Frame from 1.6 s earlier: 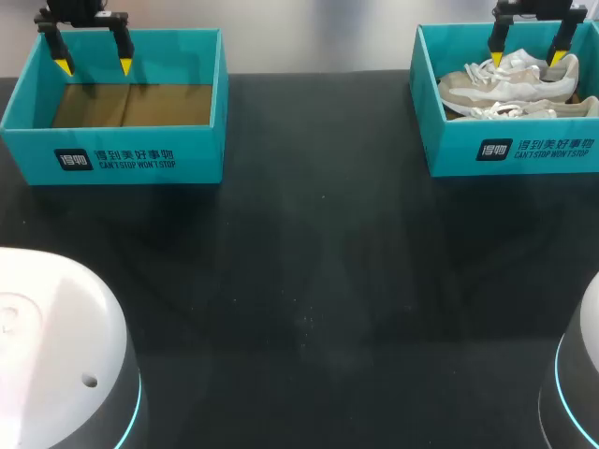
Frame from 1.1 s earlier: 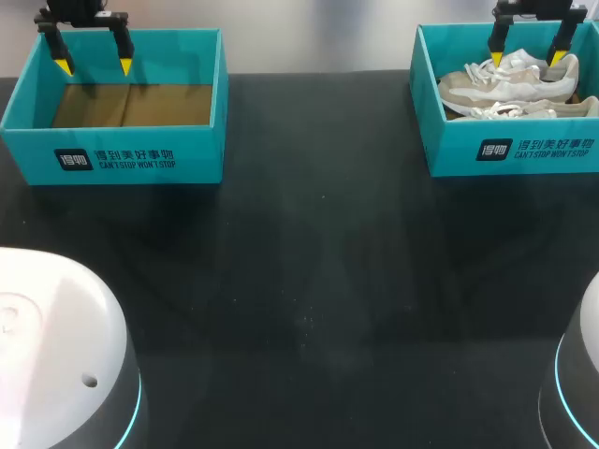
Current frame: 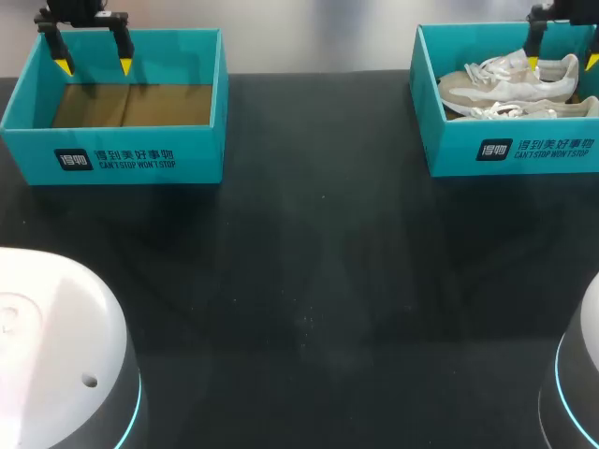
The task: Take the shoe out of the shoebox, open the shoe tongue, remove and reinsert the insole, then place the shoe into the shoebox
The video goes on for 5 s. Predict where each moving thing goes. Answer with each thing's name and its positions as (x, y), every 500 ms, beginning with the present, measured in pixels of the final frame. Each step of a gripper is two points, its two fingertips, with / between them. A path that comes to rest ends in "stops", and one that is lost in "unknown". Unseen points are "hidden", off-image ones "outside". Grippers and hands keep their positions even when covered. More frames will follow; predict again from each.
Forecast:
white and beige sneaker: (524, 127) (524, 127) (524, 127) (524, 127) (524, 127) (524, 127) (524, 127) (525, 127) (526, 119) (527, 109) (529, 88)
robot's right gripper: (534, 64)/(583, 61) (559, 77)/outside (569, 90)/outside (570, 100)/outside (573, 109)/outside (573, 118)/outside (573, 124)/outside (581, 128)/(595, 128) (586, 124)/(593, 124) (593, 111)/outside outside

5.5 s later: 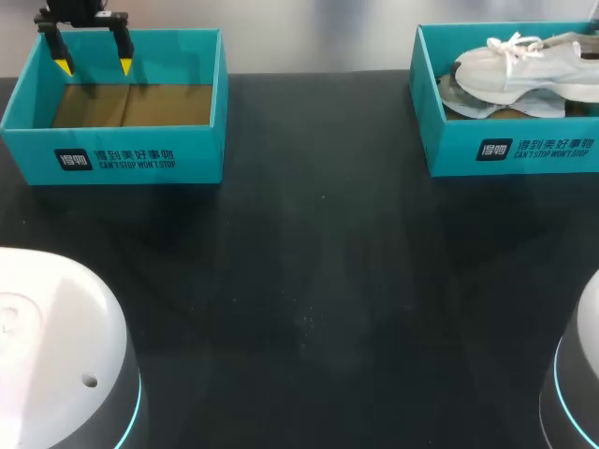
white and beige sneaker: (537, 71) (539, 47) (521, 40) (489, 59) (488, 65) (447, 130) (413, 166) (381, 198) (332, 246) (305, 282) (293, 311)
robot's right gripper: outside outside outside (580, 49)/(590, 48) (585, 53)/(595, 52) (545, 117)/(555, 116) (517, 154)/(527, 154) (465, 203)/(475, 202) (410, 249)/(419, 248) (395, 272)/(404, 271) (381, 299)/(390, 298)

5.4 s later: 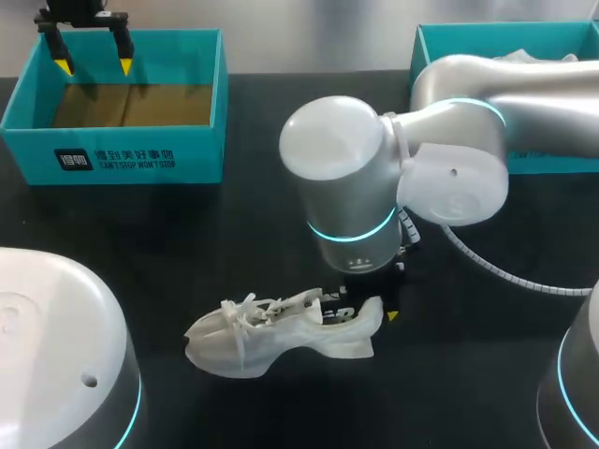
robot's right gripper: (375, 312)/(384, 311) (366, 313)/(374, 312) (360, 316)/(376, 315) (331, 309)/(384, 307) (335, 281)/(393, 281) (355, 265)/(410, 250) (369, 259)/(416, 241) (394, 251)/(429, 224) (418, 268)/(430, 235) (436, 299)/(438, 255) (445, 307)/(447, 262)

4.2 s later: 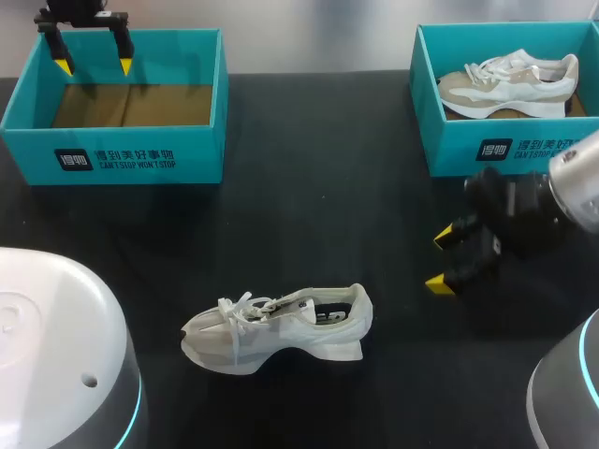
robot's right gripper: (428, 281)/(436, 242) (439, 299)/(441, 255) (449, 316)/(449, 269) (452, 327)/(449, 279) (428, 337)/(423, 290) (405, 340)/(402, 295) (378, 341)/(376, 297) (362, 341)/(360, 297) (350, 342)/(350, 298) (341, 342)/(340, 297) (334, 344)/(335, 300)

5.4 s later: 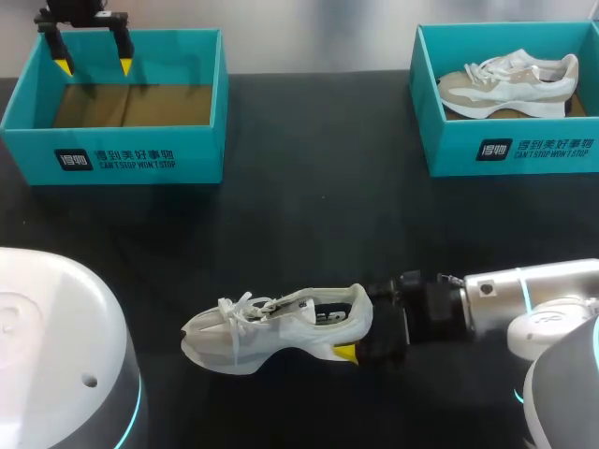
robot's left gripper: (72, 64)/(122, 63) (72, 64)/(122, 63) (72, 64)/(122, 63) (72, 64)/(122, 63) (83, 71)/(132, 70) (136, 125)/(189, 117) (143, 133)/(196, 126) (198, 204)/(257, 200) (245, 281)/(307, 278) (243, 294)/(304, 289) (270, 298)/(327, 295)

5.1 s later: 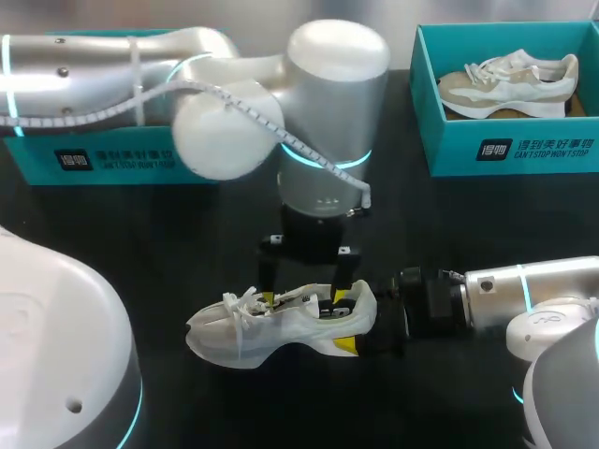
robot's left gripper: (272, 295)/(328, 292) (279, 299)/(334, 300) (267, 302)/(320, 307) (250, 305)/(301, 316) (258, 304)/(290, 310) (263, 305)/(279, 307) (275, 301)/(277, 301) (232, 315)/(235, 314) (201, 319)/(203, 318) (194, 330)/(196, 329) (173, 341)/(205, 315)

